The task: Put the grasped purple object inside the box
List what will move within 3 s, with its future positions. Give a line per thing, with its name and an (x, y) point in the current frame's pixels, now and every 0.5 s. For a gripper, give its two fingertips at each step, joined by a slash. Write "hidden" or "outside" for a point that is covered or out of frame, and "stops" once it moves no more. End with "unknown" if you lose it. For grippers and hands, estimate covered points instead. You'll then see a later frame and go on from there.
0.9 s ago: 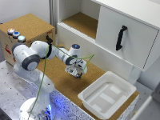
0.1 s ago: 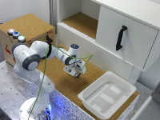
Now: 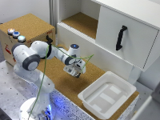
gripper: (78, 72)/(75, 71) (82, 67)/(80, 65) (88, 66)/(86, 64) (95, 78)/(94, 75) (100, 89)/(100, 86) (102, 94)/(101, 91) (102, 94)/(102, 89)

